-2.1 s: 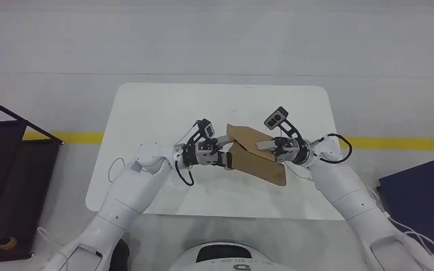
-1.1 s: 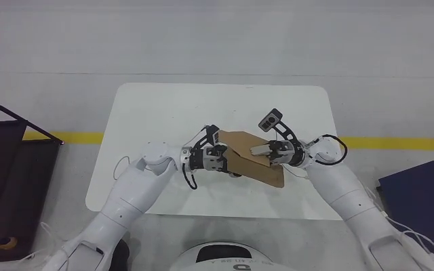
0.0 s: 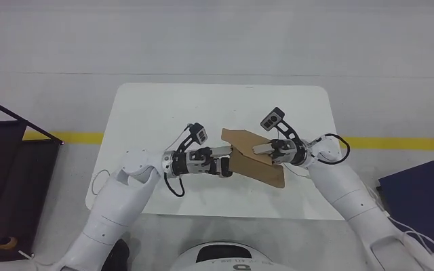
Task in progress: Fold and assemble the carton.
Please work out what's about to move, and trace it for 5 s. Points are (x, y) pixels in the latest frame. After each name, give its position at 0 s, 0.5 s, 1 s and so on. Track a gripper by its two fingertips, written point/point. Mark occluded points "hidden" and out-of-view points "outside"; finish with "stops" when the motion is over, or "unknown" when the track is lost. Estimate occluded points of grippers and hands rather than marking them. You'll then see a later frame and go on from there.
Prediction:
brown cardboard carton: (254, 157) (256, 158) (261, 150) (263, 151) (264, 151) (263, 151) (261, 151) stops
robot's left gripper: (234, 166)/(229, 148) (242, 173)/(243, 155) (230, 147)/(223, 125) (243, 141)/(243, 119) (244, 151)/(245, 137) (239, 149)/(239, 134) (238, 133)/(236, 117) (243, 142)/(244, 126) (246, 145)/(247, 130) (243, 147)/(244, 133) (237, 157)/(240, 143)
robot's right gripper: (252, 149)/(252, 150) (253, 150)/(253, 150) (263, 138)/(263, 138) (263, 139)/(263, 139) (265, 138)/(264, 139) (261, 139)/(261, 140) (259, 139)/(258, 139) stops

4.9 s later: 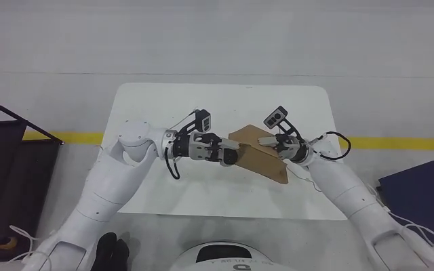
robot's left gripper: (238, 155)/(240, 142) (235, 150)/(235, 137) (241, 134)/(241, 120) (245, 139)/(246, 130) (245, 154)/(249, 146) (239, 155)/(246, 144) (236, 161)/(245, 148) (238, 168)/(248, 156) (244, 167)/(253, 155) (242, 162)/(251, 148) (247, 160)/(253, 148)
robot's right gripper: (258, 141)/(257, 141) (257, 141)/(257, 141) (258, 142)/(258, 142) (260, 143)/(259, 143) (262, 143)/(262, 144) (261, 148)/(260, 149) (260, 151)/(259, 152) stops

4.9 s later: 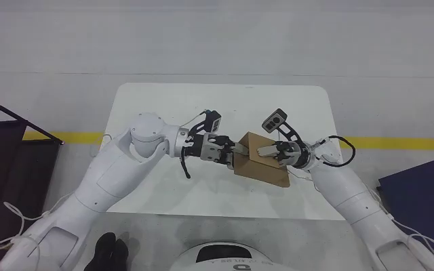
brown cardboard carton: (261, 159) (263, 155) (265, 152) (267, 148) (263, 148) (259, 149) (255, 150) (246, 152) stops
robot's left gripper: (246, 159)/(253, 147) (248, 159)/(254, 146) (230, 145)/(230, 129) (205, 137)/(190, 110) (189, 130)/(153, 97) stops
robot's right gripper: (257, 152)/(256, 152) (255, 153)/(255, 153) (260, 146)/(260, 146) (267, 136)/(267, 137) (240, 130)/(240, 131) (230, 146)/(230, 147) (241, 159)/(241, 159) (223, 154)/(246, 148) (227, 115)/(250, 119) (258, 110)/(271, 127) (248, 157)/(264, 153)

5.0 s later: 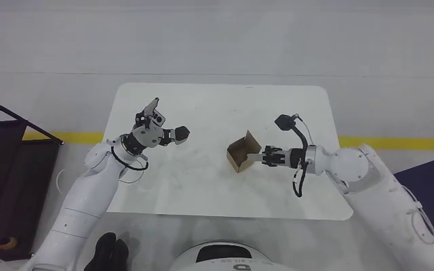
brown cardboard carton: (243, 153) (244, 150) (245, 147) (247, 145) (249, 142) (250, 141) (246, 140) stops
robot's right gripper: (248, 157)/(264, 153) (252, 148)/(259, 147) (253, 124)/(261, 123) (266, 130)/(270, 130) (261, 137)/(261, 137) (255, 138)/(255, 138) (266, 134)/(272, 137) (255, 136)/(264, 140) (251, 137)/(261, 141) (247, 138)/(259, 142) (246, 135)/(259, 139)

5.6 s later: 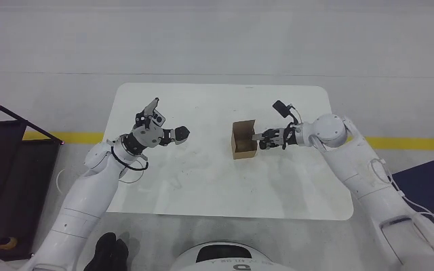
brown cardboard carton: (244, 140) (244, 140) (244, 140) (244, 140) (243, 140) (243, 140) (250, 138) (262, 134) (263, 134) (258, 138) (257, 138)
robot's right gripper: (251, 136)/(260, 142) (253, 132)/(261, 138) (253, 132)/(264, 134) (252, 137)/(260, 138) (251, 136)/(258, 137) (249, 137)/(259, 136) (261, 135)/(261, 135) (275, 131)/(276, 131) (273, 132)/(273, 132) (264, 131)/(285, 135) (267, 134)/(281, 138)

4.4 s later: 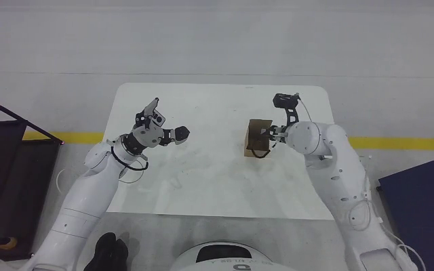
robot's left gripper: (189, 131)/(153, 97) (189, 131)/(153, 97) (189, 131)/(153, 97) (189, 131)/(153, 97) (189, 131)/(153, 97) (189, 131)/(153, 97) (189, 131)/(153, 97) (189, 131)/(153, 97) (189, 131)/(153, 97) (189, 131)/(153, 97) (200, 163)/(182, 125)
robot's right gripper: (259, 131)/(282, 133) (267, 136)/(281, 139) (264, 137)/(274, 139) (271, 136)/(271, 136) (263, 134)/(274, 133) (264, 132)/(264, 132) (254, 137)/(255, 137) (251, 141)/(251, 141) (250, 136)/(258, 135) (257, 127)/(273, 131) (255, 137)/(268, 142)

